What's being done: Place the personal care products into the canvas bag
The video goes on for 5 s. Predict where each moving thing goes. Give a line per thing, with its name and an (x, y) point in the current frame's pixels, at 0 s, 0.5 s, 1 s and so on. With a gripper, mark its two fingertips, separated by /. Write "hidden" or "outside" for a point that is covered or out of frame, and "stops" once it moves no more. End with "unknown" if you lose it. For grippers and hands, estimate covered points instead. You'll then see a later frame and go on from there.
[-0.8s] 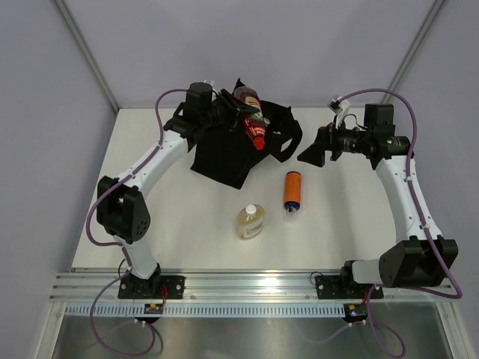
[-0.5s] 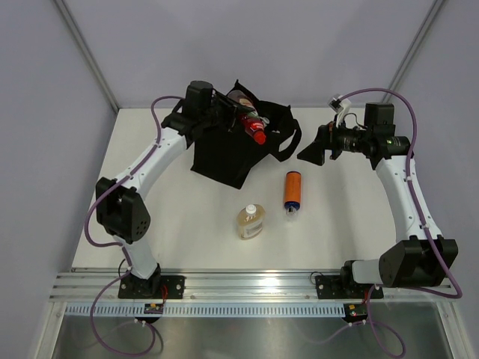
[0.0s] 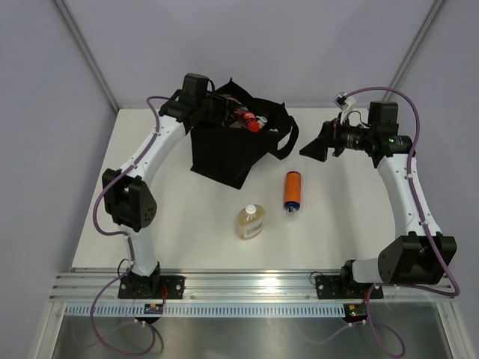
red bottle with red cap: (239, 113) (228, 106) (227, 99) hidden hidden hidden hidden hidden hidden hidden hidden
orange and blue pump bottle: (292, 193) (292, 193) (292, 193) (292, 193) (292, 193) (290, 192) (285, 192) (302, 189) (312, 169) (287, 112) (264, 90)
robot's left gripper: (239, 115)/(241, 106) (229, 111)/(230, 95) (226, 112)/(227, 88) (223, 107)/(226, 81) (217, 110)/(230, 93) (207, 103)/(224, 100) (191, 125)/(210, 129) (171, 155)/(193, 154) (177, 164)/(199, 166) (180, 172)/(201, 175) (182, 183)/(202, 186)
robot's right gripper: (301, 151)/(313, 143) (300, 151)/(311, 143) (299, 154)/(310, 146) (300, 160)/(310, 149) (288, 171)/(308, 169) (281, 183)/(300, 190) (278, 188)/(296, 191) (295, 185)/(308, 190) (305, 162)/(312, 166) (270, 94)/(279, 86) (255, 88)/(265, 78)

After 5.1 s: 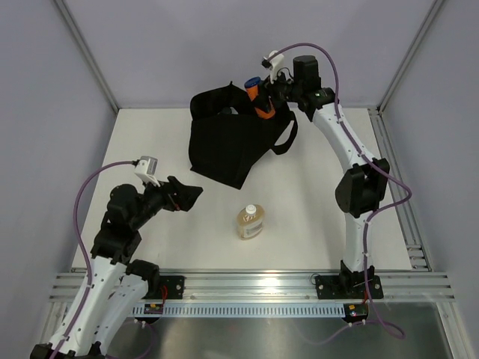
orange and blue pump bottle: (260, 99) (235, 114) (228, 132) hidden hidden hidden hidden hidden hidden hidden hidden
amber bottle with white cap: (251, 222) (251, 222) (251, 222) (251, 222) (251, 222) (252, 220) (254, 216) (242, 176) (245, 105) (238, 116) (228, 130)
robot's left gripper: (182, 185)/(202, 188) (188, 186)/(208, 189) (190, 190)/(209, 195) (208, 196)/(226, 206) (230, 215)/(244, 235) (240, 206)/(256, 224) (252, 204)/(261, 214) (235, 159)/(246, 166) (234, 88)/(246, 88) (232, 106)/(244, 107) (218, 114)/(240, 121)
robot's right gripper: (252, 103)/(261, 93) (227, 124)/(230, 109) (221, 152)/(226, 138) (228, 134)/(237, 115) (270, 174)/(269, 152) (280, 187)/(281, 165) (284, 191)/(287, 171) (291, 184)/(297, 166) (293, 186)/(300, 169) (294, 190)/(302, 174) (294, 186)/(303, 172)

